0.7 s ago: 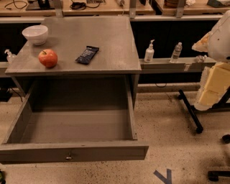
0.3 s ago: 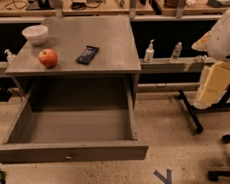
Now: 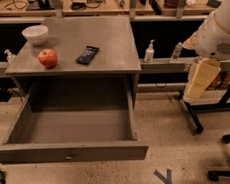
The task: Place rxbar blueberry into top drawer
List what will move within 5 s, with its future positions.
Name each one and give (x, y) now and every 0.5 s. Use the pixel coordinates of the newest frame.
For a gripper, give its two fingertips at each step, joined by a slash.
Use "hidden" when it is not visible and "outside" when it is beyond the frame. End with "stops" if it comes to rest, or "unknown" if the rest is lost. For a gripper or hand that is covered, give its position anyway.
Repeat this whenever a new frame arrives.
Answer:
robot gripper: (187, 100)/(183, 45) (148, 78)/(145, 35) (123, 65)/(124, 29) (106, 57)/(112, 25) (89, 49)/(101, 22) (80, 56)/(92, 29) (78, 61)/(90, 36) (79, 64)/(91, 40) (79, 64)/(89, 45) (80, 64)/(87, 48) (80, 63)/(86, 49)

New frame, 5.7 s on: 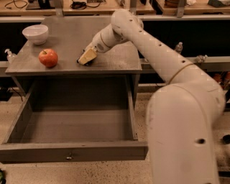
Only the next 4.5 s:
dark blue rxbar snack bar: (87, 57) (94, 56) (106, 56) (101, 68) (97, 94) (93, 113) (90, 119) (91, 124) stops
robot gripper: (80, 63)/(85, 50) (89, 64)/(89, 45) (101, 64)/(100, 43) (96, 76)/(96, 56) (92, 102)/(92, 83) (88, 120)/(87, 102) (84, 126)/(88, 108) (82, 133)/(93, 103) (83, 135)/(95, 99) (84, 134)/(95, 96)

